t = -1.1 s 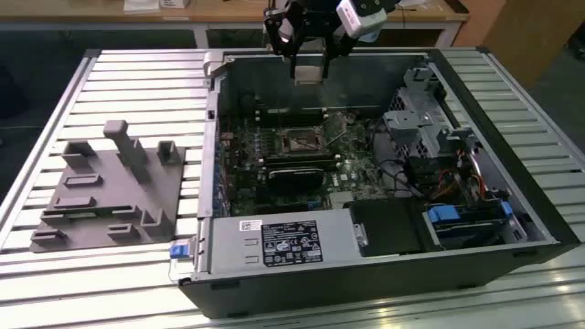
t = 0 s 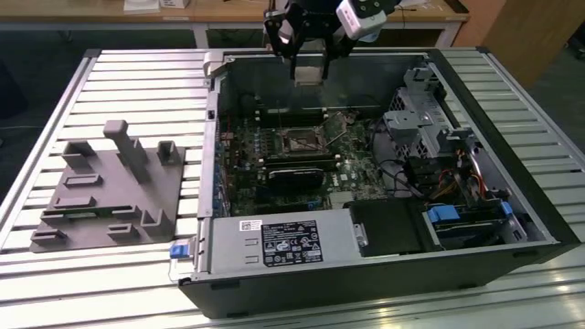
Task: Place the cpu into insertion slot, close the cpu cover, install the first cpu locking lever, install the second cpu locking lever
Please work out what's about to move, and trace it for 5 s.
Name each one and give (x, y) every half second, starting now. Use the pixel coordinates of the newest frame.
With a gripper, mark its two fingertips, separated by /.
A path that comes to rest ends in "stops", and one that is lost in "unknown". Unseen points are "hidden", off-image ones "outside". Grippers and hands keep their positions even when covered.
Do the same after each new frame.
silver square CPU: (308, 75) (308, 76) (308, 78) (307, 80) (307, 81) (307, 83) (307, 85) (307, 86) (306, 88) (306, 91) (306, 93)
gripper: (321, 85)/(295, 85) (321, 86)/(295, 86) (321, 87)/(295, 87) (321, 88)/(295, 89) (320, 89)/(295, 90) (320, 91)/(294, 91) (320, 93)/(294, 93) (320, 94)/(294, 95) (319, 96)/(294, 97) stops

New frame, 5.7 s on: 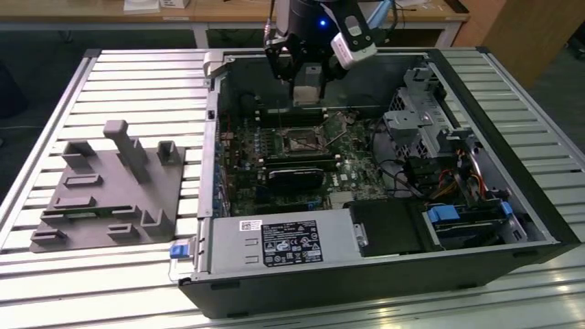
silver square CPU: (306, 95) (306, 98) (305, 102) (305, 106) (304, 110) (304, 113) (303, 115) (303, 117) (303, 120) stops
gripper: (318, 103)/(294, 103) (318, 105)/(294, 106) (317, 109)/(293, 110) (317, 113)/(293, 113) (316, 116)/(293, 116) (316, 118)/(292, 119) (315, 120)/(292, 121) (315, 123)/(292, 123) (314, 125)/(291, 125) stops

